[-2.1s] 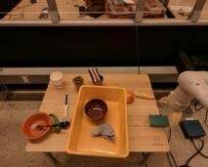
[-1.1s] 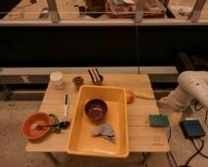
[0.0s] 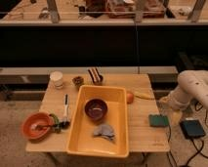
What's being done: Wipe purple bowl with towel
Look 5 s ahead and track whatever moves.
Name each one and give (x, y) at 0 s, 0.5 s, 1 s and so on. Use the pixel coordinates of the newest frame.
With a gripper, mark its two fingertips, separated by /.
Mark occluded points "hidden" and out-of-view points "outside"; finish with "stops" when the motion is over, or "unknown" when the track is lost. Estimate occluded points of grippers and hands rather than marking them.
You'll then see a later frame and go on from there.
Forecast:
robot's right gripper: (170, 124)/(160, 103) (155, 120)/(145, 101) (143, 120)/(129, 101) (138, 123)/(123, 105) (131, 131)/(116, 114) (130, 135)/(114, 116) (127, 135)/(110, 116) (122, 136)/(106, 117) (116, 135)/(105, 113) (115, 135)/(104, 113) (110, 136)/(101, 114)

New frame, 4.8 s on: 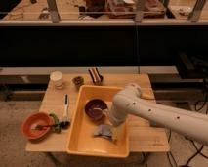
grey towel: (104, 132) (104, 132) (104, 132) (104, 132) (104, 132) (104, 132) (104, 132) (104, 132) (107, 134) (112, 126) (115, 114)
robot's right gripper: (113, 135)/(103, 113) (108, 137)/(102, 115) (109, 138)/(103, 115) (108, 138)/(100, 115) (109, 143)/(98, 121) (109, 140)/(99, 120) (108, 139)/(98, 120) (106, 135)/(101, 126) (106, 131)/(105, 130) (112, 124)/(112, 123) (116, 112)/(116, 111)

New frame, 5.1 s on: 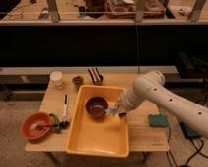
grey towel: (115, 111) (107, 105) (99, 101) (98, 103) (96, 104) (94, 104) (93, 103) (92, 106) (95, 109) (99, 106) (99, 103)
robot's right gripper: (117, 109)/(116, 108) (109, 99)/(109, 97) (103, 98)/(102, 96) (101, 100)/(101, 98) (97, 100)/(97, 99) (97, 100)/(97, 98) (95, 99)/(94, 98) (91, 103)/(90, 102) (97, 106)/(97, 104) (102, 103)/(101, 102) (94, 99)/(93, 98)

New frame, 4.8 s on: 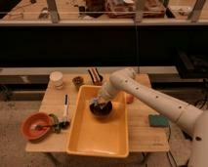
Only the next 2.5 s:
grey towel: (98, 103) (100, 104) (102, 105) (103, 106) (100, 107) (96, 108)
robot's right gripper: (99, 100)/(98, 98) (90, 101)/(90, 100) (98, 105)/(98, 103) (105, 103)/(105, 102) (98, 98)/(98, 96) (92, 102)/(91, 101)

